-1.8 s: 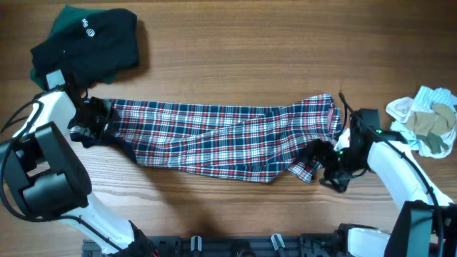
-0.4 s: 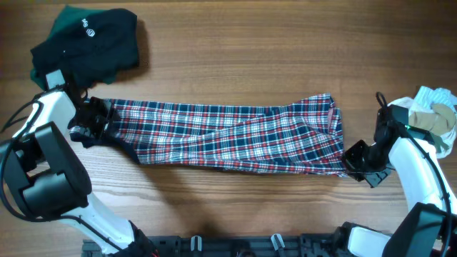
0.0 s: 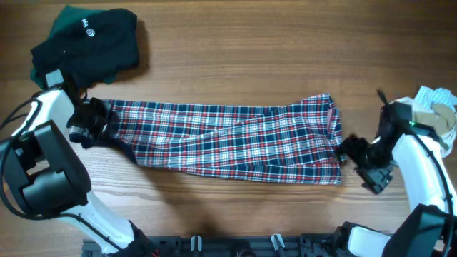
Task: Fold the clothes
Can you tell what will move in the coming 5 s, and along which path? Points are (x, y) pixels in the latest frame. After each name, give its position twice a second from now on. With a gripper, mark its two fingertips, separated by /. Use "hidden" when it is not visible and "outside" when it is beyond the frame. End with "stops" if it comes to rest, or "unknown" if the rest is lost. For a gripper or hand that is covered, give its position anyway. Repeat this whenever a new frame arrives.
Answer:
robot's left gripper: (117, 130)/(120, 124) (128, 120)/(138, 111) (196, 130)/(208, 126) (193, 134)/(209, 128) (179, 134)/(200, 127) (130, 125)/(151, 112) (149, 117)/(171, 107) (156, 115)/(179, 106) (155, 115)/(179, 106) (155, 115)/(179, 106) (146, 119)/(173, 109)
robot's right gripper: (336, 157)/(362, 184) (295, 108)/(321, 115) (245, 129)/(271, 130) (284, 122)/(315, 132) (298, 115)/(328, 126) (298, 116)/(329, 126) (309, 129)/(342, 130) (302, 135)/(332, 133) (308, 132)/(340, 131) (306, 132)/(337, 130) (302, 130)/(332, 128)

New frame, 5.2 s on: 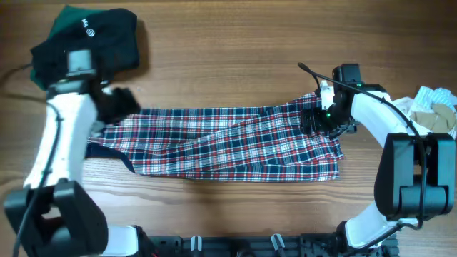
plaid garment: (215, 143) (215, 143) (215, 143) (215, 143) (217, 143) (228, 142) (236, 142) (245, 143) (250, 142) stops
robot's left gripper: (111, 125)/(137, 109) (71, 148)/(86, 121) (75, 159)/(85, 133) (79, 151)/(87, 128) (88, 141)/(89, 141) (110, 124)/(110, 124) (138, 123)/(138, 122) (172, 124)/(172, 124) (198, 125)/(199, 125) (216, 123)/(220, 121) (217, 124)/(226, 121)
robot's right gripper: (302, 129)/(332, 129) (302, 130)/(333, 132) (302, 129)/(333, 133) (301, 129)/(332, 133) (302, 121)/(333, 125) stops

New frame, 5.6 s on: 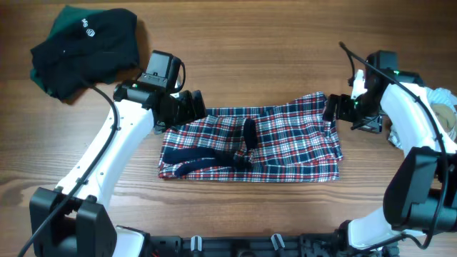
robot's right gripper: (324, 118)/(357, 126) (309, 122)/(340, 128) (310, 126)/(341, 130) (308, 129)/(339, 133) (310, 127)/(339, 133) (310, 123)/(335, 130) (309, 127)/(330, 135) (313, 135)/(324, 139) (316, 138)/(318, 138) (312, 133)/(313, 134) (297, 123)/(298, 124)

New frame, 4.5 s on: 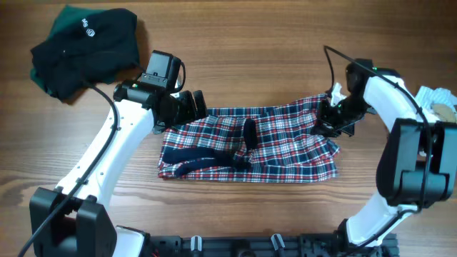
plaid garment: (252, 143) (246, 141) (233, 141) (218, 140) (211, 139) (206, 139) (206, 140) (210, 141) stops
robot's left gripper: (172, 121)/(205, 111) (169, 121)/(202, 110) (144, 118)/(177, 103) (138, 119)/(170, 104) (102, 127)/(130, 104) (101, 129)/(129, 105) (101, 131)/(129, 107) (101, 131)/(130, 108) (143, 123)/(173, 107) (159, 140)/(189, 126) (154, 140)/(183, 127)
robot's right gripper: (312, 133)/(313, 134) (297, 123)/(298, 124) (271, 118)/(272, 118) (238, 114)/(239, 114) (225, 113)/(226, 113) (209, 118)/(211, 118) (188, 122)/(195, 122) (173, 129)/(200, 130) (232, 115)/(255, 118) (255, 107)/(289, 110) (270, 103)/(304, 104)

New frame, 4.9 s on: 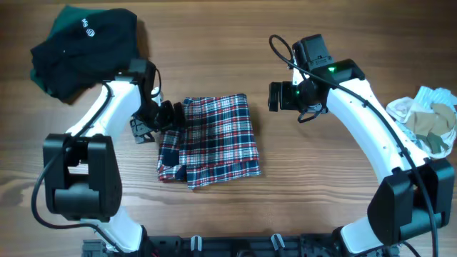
plaid garment: (210, 141) (210, 141) (210, 141) (211, 141) (218, 141) (219, 140) (209, 117) (196, 89) (179, 73) (153, 51) (125, 37)
robot's left gripper: (156, 139)/(185, 127) (162, 141)/(189, 130) (169, 143)/(194, 132) (176, 144)/(197, 131) (189, 141)/(192, 139) (190, 139)/(191, 139) (183, 119)/(184, 119) (170, 83)/(170, 83) (150, 72)/(151, 72) (133, 38)/(134, 37) (89, 30)/(90, 30)

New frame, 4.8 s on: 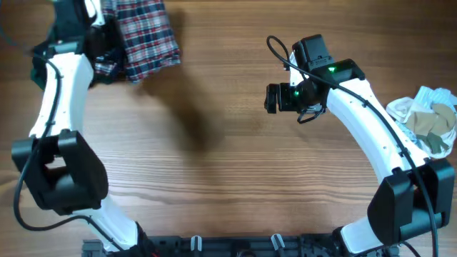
plaid garment: (133, 36) (112, 38) (92, 41) (80, 45) (80, 50) (80, 56) (79, 54) (77, 53) (81, 56) (78, 53) (78, 52)
robot's left gripper: (114, 30)/(115, 30) (71, 32)/(72, 32) (53, 38)/(54, 37) (46, 50)/(46, 50) (33, 61)/(41, 53) (31, 66)/(51, 44) (92, 19)/(92, 19) (98, 37)/(98, 37) (50, 9)/(50, 9) (87, 41)/(88, 41) (99, 33)/(99, 33)
robot's right gripper: (267, 105)/(300, 106) (267, 108)/(301, 109) (268, 110)/(301, 111) (268, 112)/(302, 112) (269, 113)/(302, 114) stops

